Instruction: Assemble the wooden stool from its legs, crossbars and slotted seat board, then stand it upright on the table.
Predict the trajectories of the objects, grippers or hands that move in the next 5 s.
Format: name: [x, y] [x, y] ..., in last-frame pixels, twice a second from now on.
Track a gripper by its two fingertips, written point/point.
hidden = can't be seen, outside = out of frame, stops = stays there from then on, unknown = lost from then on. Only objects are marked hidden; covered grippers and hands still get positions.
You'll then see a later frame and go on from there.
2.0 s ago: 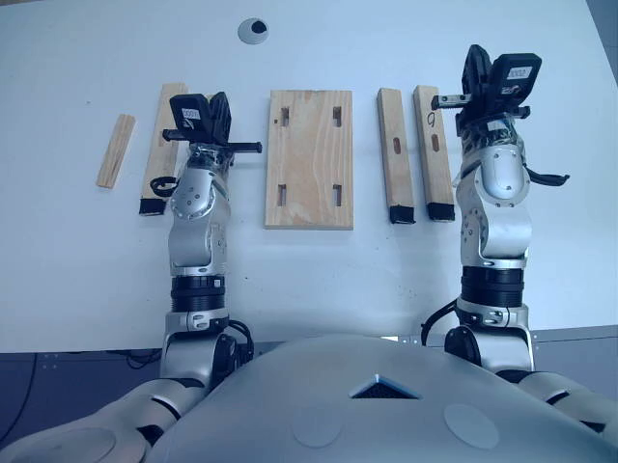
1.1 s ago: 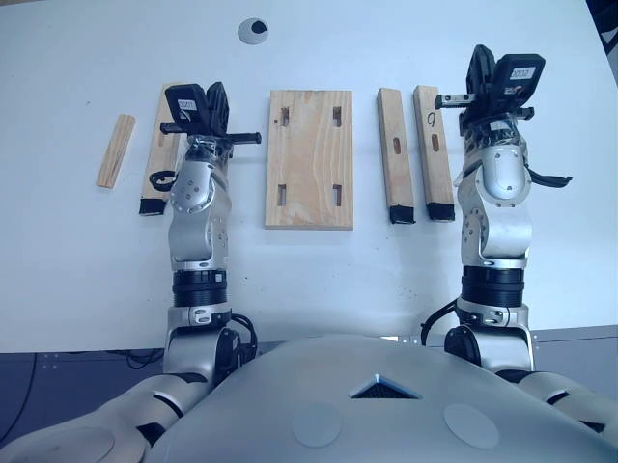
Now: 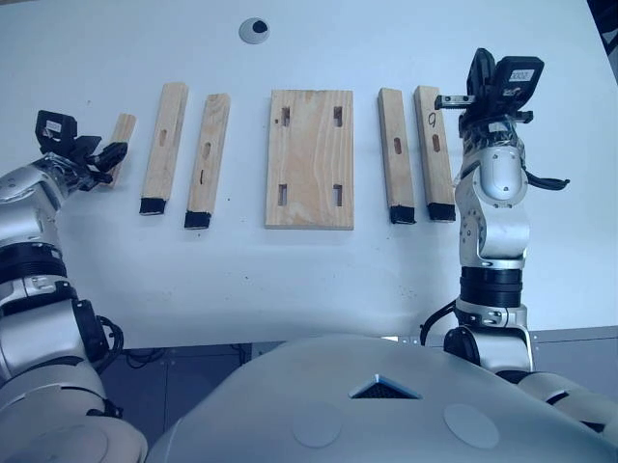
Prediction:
thin plain wooden crossbar: [116, 150] [117, 153] [114, 154] [113, 153] hidden hidden hidden [302, 6] [305, 10] [398, 14] [434, 86]
left gripper: [101, 138]/[127, 145] [108, 155]/[120, 159] [105, 155]/[126, 161] [101, 159]/[127, 167] outside outside [275, 0]/[299, 0] [286, 0]/[311, 14] [293, 4]/[314, 25] [267, 7]/[297, 33] [220, 20]/[252, 37]
right gripper: [478, 49]/[485, 49] [476, 49]/[483, 49] [474, 50]/[481, 50] [473, 49]/[480, 49] outside outside outside outside outside outside [458, 55]/[473, 58]

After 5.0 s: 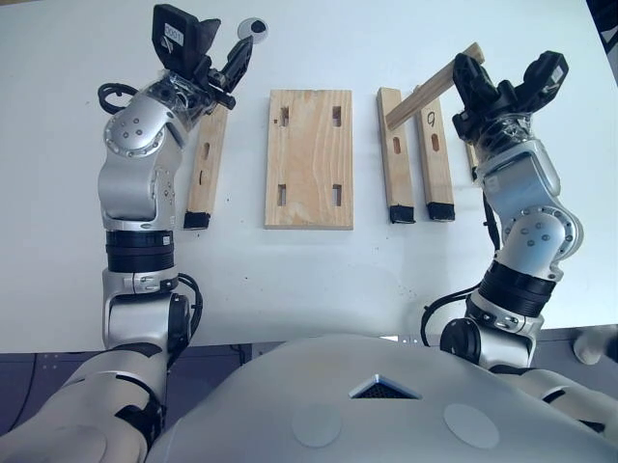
thin plain wooden crossbar: [434, 86] [436, 98] [431, 112] [431, 112] [431, 120] [430, 124] [425, 124] [420, 127] [436, 46] hidden [333, 10]
wooden leg with black tip: [396, 155] [396, 155] [393, 157] [396, 158] [406, 160] [409, 161] [409, 161] [405, 162] [395, 93] [393, 51] [320, 61]
wooden leg marked 9: [434, 152] [434, 152] [434, 152] [434, 152] [437, 153] [441, 153] [441, 152] stops
left gripper: [220, 20]/[252, 37] [221, 23]/[253, 40] [220, 27]/[252, 43] [219, 32]/[251, 47] [218, 32]/[249, 47] [206, 28]/[240, 41] [202, 24]/[236, 37] [201, 26]/[235, 37] [214, 0]/[250, 0] outside outside
right gripper: [458, 55]/[473, 58] [456, 68]/[471, 71] [448, 81]/[464, 85] [447, 82]/[464, 86] [438, 96]/[460, 98] [415, 153]/[432, 149] [405, 154]/[435, 141] [391, 188]/[423, 173] [394, 131]/[425, 118] [386, 65]/[409, 38] [368, 138]/[384, 103]

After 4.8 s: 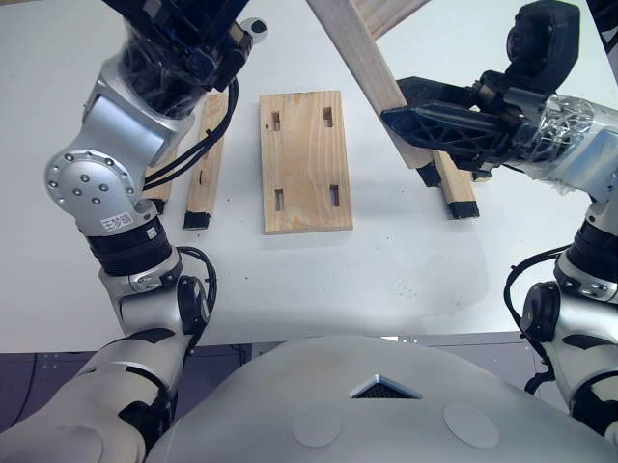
thin plain wooden crossbar: [391, 12] [246, 8] [276, 66] [293, 100] [289, 109] [279, 120] [273, 125] [282, 117] [292, 109] [289, 111] [286, 112]
wooden leg with black tip: [372, 70] [241, 46] [231, 85] [224, 107] [215, 116] [201, 129] [211, 152] [220, 150] [220, 135] [220, 132] [220, 130]
slotted wooden seat board: [304, 162] [304, 162] [304, 162] [304, 162] [305, 162] [306, 162] [320, 149] [329, 140] [328, 139] [328, 136] [327, 134]
left gripper: outside outside outside [216, 51]/[227, 69] [209, 67]/[216, 90] [193, 91]/[199, 120] [188, 125]/[200, 160] [191, 124]/[206, 166] [194, 104]/[206, 150] [191, 99]/[202, 147] [188, 95]/[198, 144]
right gripper: [380, 116]/[398, 81] [349, 171]/[364, 136] [357, 173]/[374, 138] [360, 179]/[378, 144] [361, 186]/[378, 149] [364, 184]/[381, 148] [365, 185]/[383, 150] [360, 187]/[379, 154] [354, 183]/[374, 154] [354, 170]/[374, 150] [355, 157]/[373, 146]

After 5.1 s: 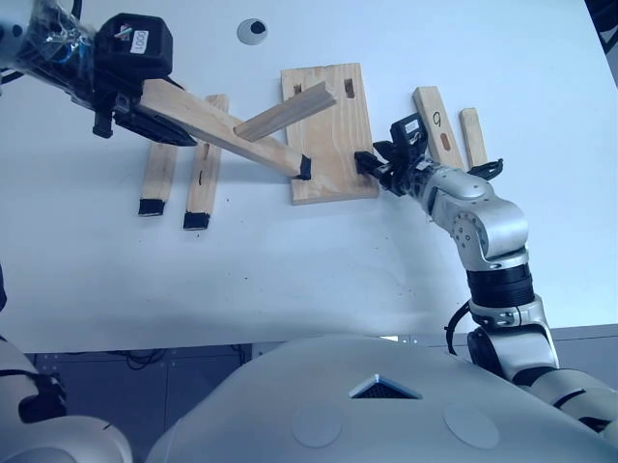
thin plain wooden crossbar: [285, 112] [266, 91] [251, 93] [245, 129] [301, 126] [317, 89] [306, 100] [305, 105] [308, 112] [310, 123] [313, 134]
wooden leg with black tip: [220, 129] [197, 101] [183, 97] [182, 131] [238, 104] [233, 82] [228, 91] [227, 96] [231, 104] [236, 116] [240, 128]
slotted wooden seat board: [327, 133] [318, 131] [311, 130] [305, 131] [303, 133] [300, 140] [301, 140] [301, 140] [302, 141] stops
left gripper: [187, 94]/[197, 144] [162, 62]/[170, 115] [148, 57]/[154, 109] [151, 93]/[154, 139] [232, 66]/[248, 111] [230, 34]/[236, 74] [227, 53]/[234, 91] [227, 63]/[234, 99] [231, 73]/[238, 109] [237, 88]/[244, 124] [243, 102]/[250, 139]
right gripper: [355, 154]/[373, 145] [344, 153]/[362, 145] [336, 153]/[354, 145] [330, 153]/[349, 146] [328, 155]/[347, 147] [333, 158]/[346, 150] [334, 158]/[346, 150] [334, 158]/[346, 150] [334, 160]/[346, 153] [334, 164]/[347, 158] [334, 167]/[347, 162]

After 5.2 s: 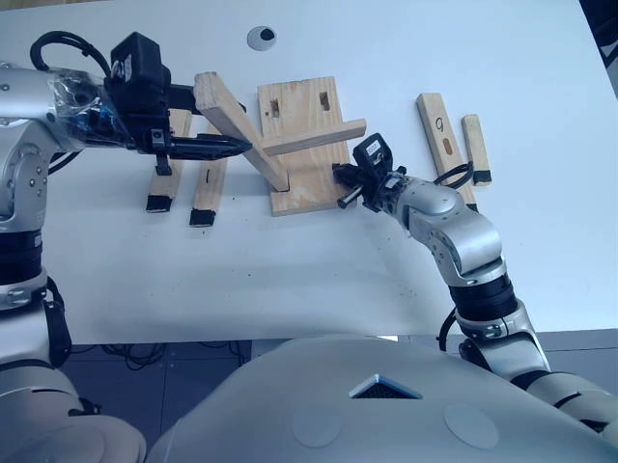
wooden leg marked 1: [207, 161] [207, 161] [207, 161] [209, 161] [213, 162] [216, 163] hidden [295, 12] [314, 20] [311, 18] [306, 6]
left gripper: [245, 108]/[252, 146] [233, 114]/[245, 153] [210, 115]/[230, 152] [177, 128]/[208, 151] [192, 174]/[222, 186] [197, 181]/[224, 194] outside [285, 0]/[311, 0] [321, 0]/[345, 6] [348, 0]/[370, 10] outside
right gripper: [334, 169]/[348, 164] [371, 159]/[384, 154] [402, 153]/[415, 148] [422, 156]/[430, 148] [444, 149]/[443, 136] [444, 149]/[443, 135] outside outside outside outside outside

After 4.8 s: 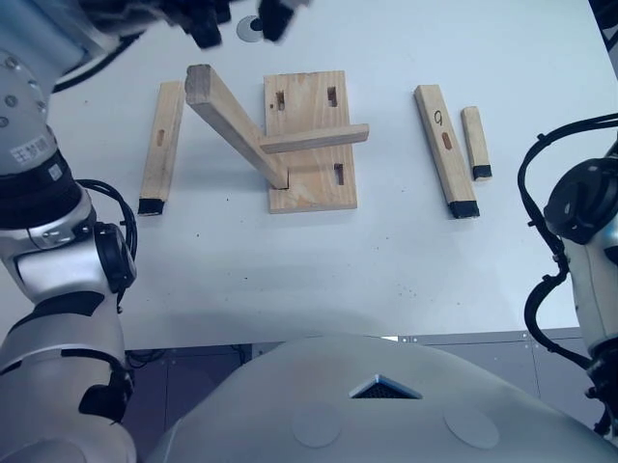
wooden leg marked 1: [285, 5] [338, 7] [390, 46] [403, 79] [407, 88] [409, 97] [411, 103] [410, 103] [411, 102] [409, 106] [405, 107]
right gripper: outside outside [436, 0]/[459, 0] [418, 49]/[441, 29] [415, 72]/[442, 43] [418, 92]/[429, 59] [419, 104]/[422, 69] [418, 106]/[421, 69] [418, 107]/[420, 69] [414, 113]/[415, 73] [407, 118]/[408, 76]

